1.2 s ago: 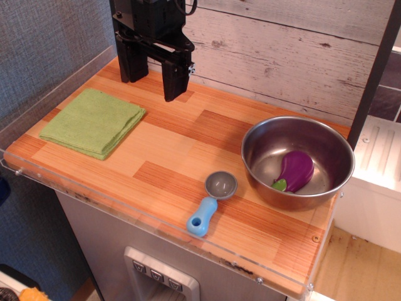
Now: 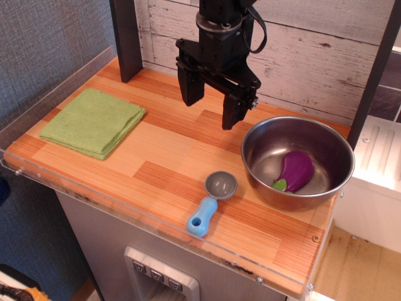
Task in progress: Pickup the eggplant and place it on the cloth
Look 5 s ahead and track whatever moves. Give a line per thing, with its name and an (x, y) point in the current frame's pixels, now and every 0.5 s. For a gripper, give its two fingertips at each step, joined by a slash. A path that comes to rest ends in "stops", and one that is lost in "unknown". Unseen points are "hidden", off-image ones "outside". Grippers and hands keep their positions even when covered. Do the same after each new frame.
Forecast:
purple toy eggplant: (293, 173) (290, 175) (289, 175) (289, 175) (289, 175) (289, 174) (287, 167) (285, 160) (258, 113) (186, 55) (114, 76)
black robot gripper: (190, 103)/(228, 127) (208, 129)/(243, 151) (225, 133)/(260, 156) (248, 121)/(283, 149) (258, 137)/(293, 166) (265, 157)/(298, 185) (269, 156)/(298, 179) (274, 155)/(299, 172) (245, 110)/(272, 123) (172, 53)/(199, 62) (100, 73)/(126, 81)

